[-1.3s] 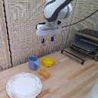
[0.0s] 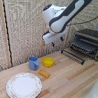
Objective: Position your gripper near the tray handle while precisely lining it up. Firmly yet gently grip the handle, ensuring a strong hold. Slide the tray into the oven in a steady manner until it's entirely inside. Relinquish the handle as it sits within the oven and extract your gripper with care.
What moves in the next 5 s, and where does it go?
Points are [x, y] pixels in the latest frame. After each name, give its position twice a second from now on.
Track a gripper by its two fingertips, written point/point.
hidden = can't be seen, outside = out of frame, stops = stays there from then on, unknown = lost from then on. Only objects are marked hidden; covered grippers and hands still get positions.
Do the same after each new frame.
ridged gray metal oven tray: [85, 44] [85, 44] [85, 44] [85, 44] [85, 44] [85, 44] [85, 44] [85, 45] [86, 45] [87, 44] [89, 43]
gripper: [62, 40]/[54, 45] [65, 41]/[58, 47] [67, 42]/[61, 48] [71, 42]/[66, 48] [76, 42]/[71, 49] [79, 44]/[74, 50] [80, 45]/[75, 51] [79, 47]/[77, 50] [78, 48]/[78, 49] [79, 48]/[79, 48] [80, 46]/[80, 46]

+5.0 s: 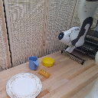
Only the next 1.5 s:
ridged gray metal oven tray: [89, 43] [91, 42] [92, 42] [94, 41]
gripper: [80, 46]/[80, 46] [82, 47]/[82, 47] [86, 45]/[85, 45] [86, 45]/[86, 45]

